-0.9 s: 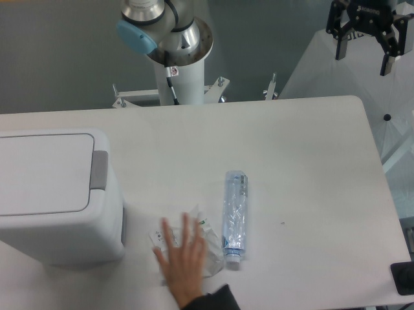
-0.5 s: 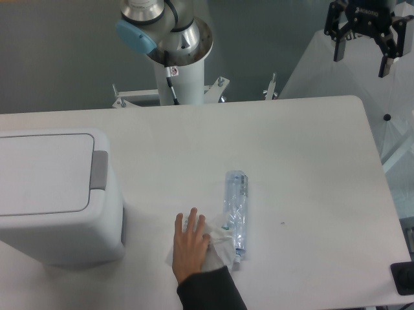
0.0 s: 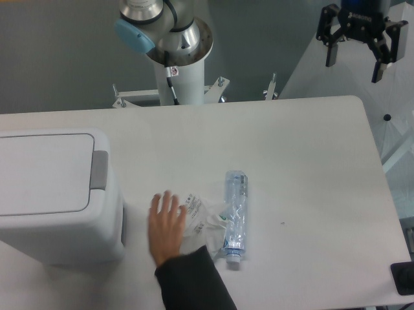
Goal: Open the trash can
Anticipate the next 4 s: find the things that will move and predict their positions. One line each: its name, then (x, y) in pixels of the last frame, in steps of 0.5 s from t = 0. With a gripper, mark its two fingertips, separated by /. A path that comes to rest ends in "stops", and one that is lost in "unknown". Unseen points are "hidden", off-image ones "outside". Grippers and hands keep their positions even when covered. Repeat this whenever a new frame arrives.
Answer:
gripper: (379, 77)/(335, 64) (341, 96)/(294, 83) (264, 125)/(213, 117) (198, 168)/(144, 166) (173, 178)/(121, 177) (159, 181)/(108, 178) (155, 182)/(104, 179) stops

